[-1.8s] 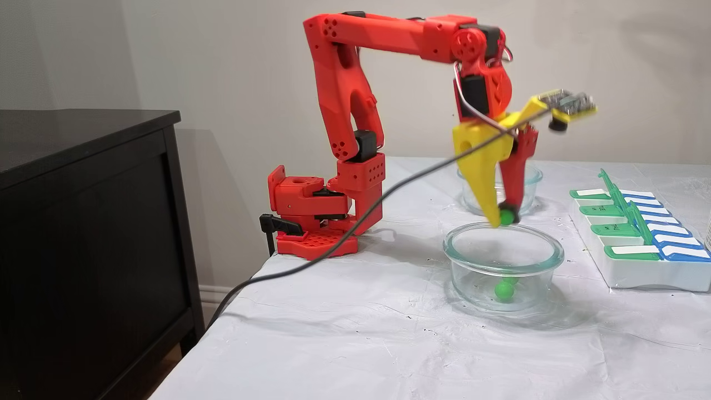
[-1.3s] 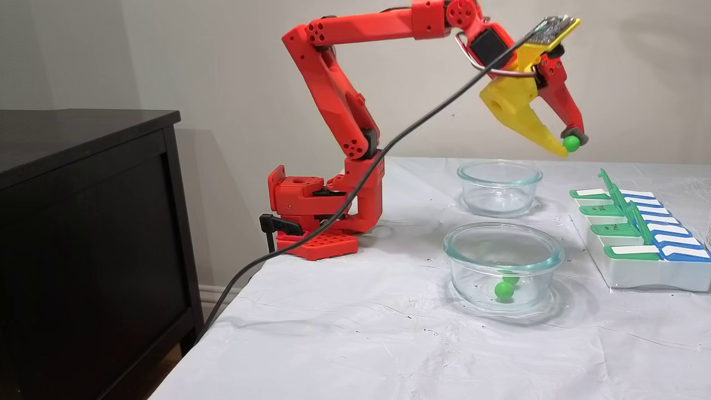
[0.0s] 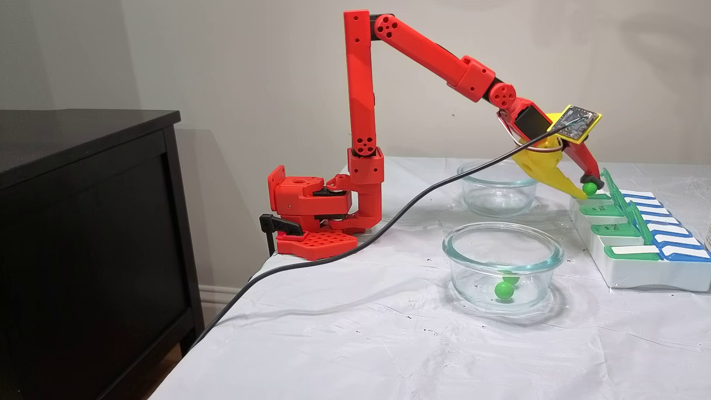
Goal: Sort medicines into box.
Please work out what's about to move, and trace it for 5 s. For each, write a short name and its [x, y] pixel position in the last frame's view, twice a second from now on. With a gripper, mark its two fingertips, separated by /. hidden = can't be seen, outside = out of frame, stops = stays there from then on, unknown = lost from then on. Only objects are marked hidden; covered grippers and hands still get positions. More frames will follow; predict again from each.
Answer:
yellow and red gripper: [584, 199]/[598, 186] [587, 200]/[605, 179] [578, 181]/[591, 167] [545, 177]/[553, 171] [505, 194]/[519, 192] [494, 228]/[523, 230] [490, 249]/[530, 252] [491, 259]/[530, 261] [489, 271]/[526, 272] [489, 278]/[525, 280] [491, 281]/[524, 282]

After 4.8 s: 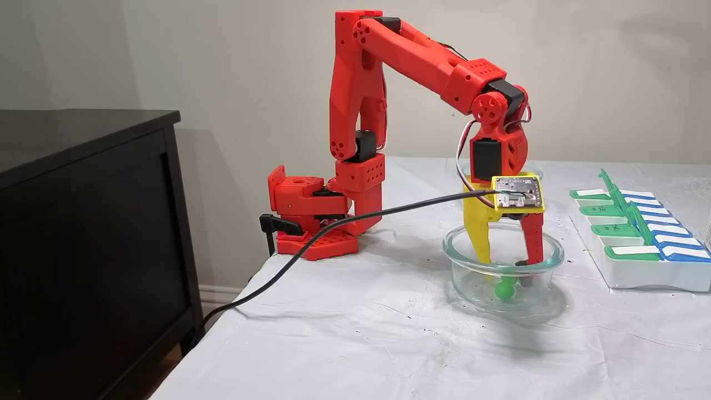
green ball: [510, 279] [508, 279] [507, 277] [508, 266] [543, 206] [588, 169] [597, 177] [599, 191] [599, 196] [600, 205] hidden
yellow and red gripper: [490, 280]/[526, 282] [494, 282]/[522, 283] [496, 282]/[519, 281] [496, 270]/[519, 268] [535, 215]/[555, 210] [582, 180]/[599, 168] [591, 189]/[607, 176] [593, 203]/[609, 190] [593, 208]/[609, 195] [595, 218]/[610, 204] [603, 225]/[619, 207]

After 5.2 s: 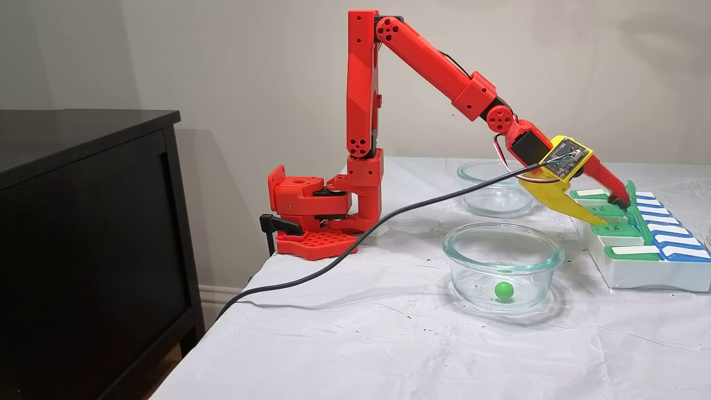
yellow and red gripper: [605, 226]/[623, 207] [592, 222]/[613, 206] [564, 195]/[573, 190] [523, 221]/[531, 218] [490, 252]/[500, 251] [483, 270]/[504, 270] [477, 280]/[512, 281] [478, 288]/[518, 290] [485, 294]/[524, 295] [488, 297]/[526, 298] [490, 298]/[520, 298]

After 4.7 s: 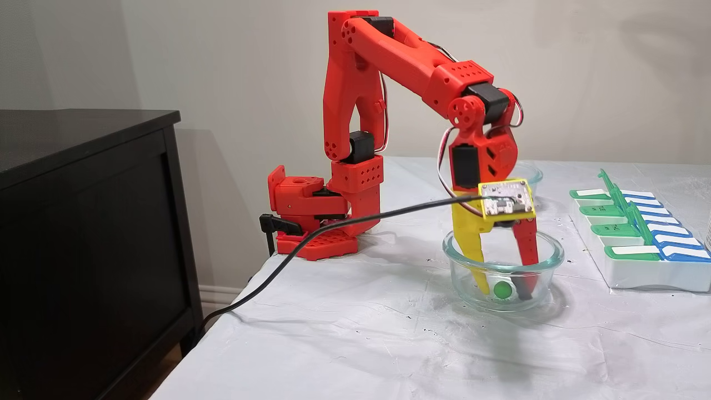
green ball: [502, 290] [503, 290] [494, 277] [560, 203] [588, 211] [604, 221] [615, 219] hidden hidden hidden hidden
yellow and red gripper: [488, 297]/[526, 298] [492, 300]/[515, 299] [482, 283]/[507, 282] [553, 215]/[570, 206] [581, 223]/[599, 213] [598, 233]/[615, 222] [610, 231]/[627, 219] [613, 241]/[637, 228] [614, 244]/[642, 230] [605, 212]/[621, 203] [601, 190]/[608, 185]

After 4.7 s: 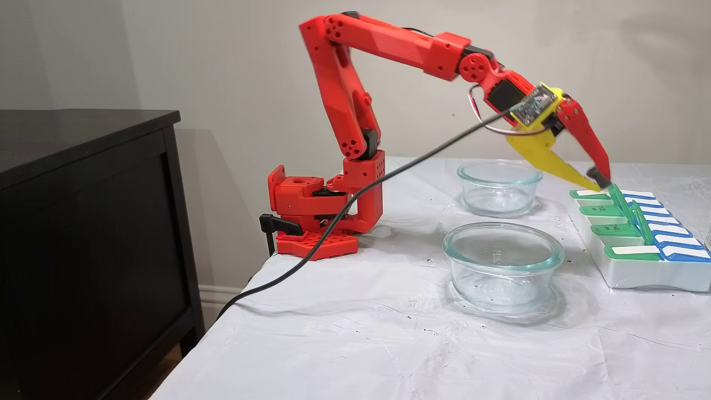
green pill box lid: [609, 184] [605, 188] [602, 192] [598, 196] stops
yellow and red gripper: [599, 190]/[607, 184] [602, 190]/[609, 185] [605, 191]/[611, 185] [605, 192]/[611, 186] [593, 194]/[599, 188] [586, 198]/[593, 193] [586, 199]/[592, 194] [598, 191]/[604, 185] [609, 189]/[616, 183] [621, 187]/[627, 181] [631, 185]/[637, 179]

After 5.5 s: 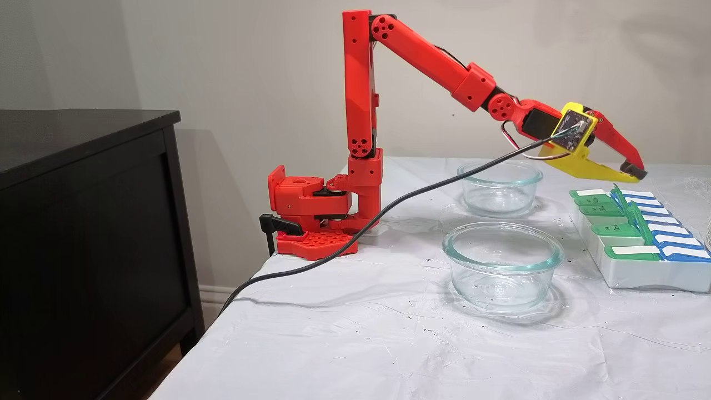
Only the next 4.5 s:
green pill box lid: [621, 201] [619, 204] [607, 218] stops
yellow and red gripper: [638, 182]/[643, 176] [623, 198]/[631, 193] [605, 213]/[612, 208] [604, 217]/[611, 212] [601, 218]/[608, 213] [596, 215]/[604, 210] [600, 199]/[608, 192] [615, 205]/[622, 198] [629, 211]/[636, 204] [641, 216]/[648, 209]

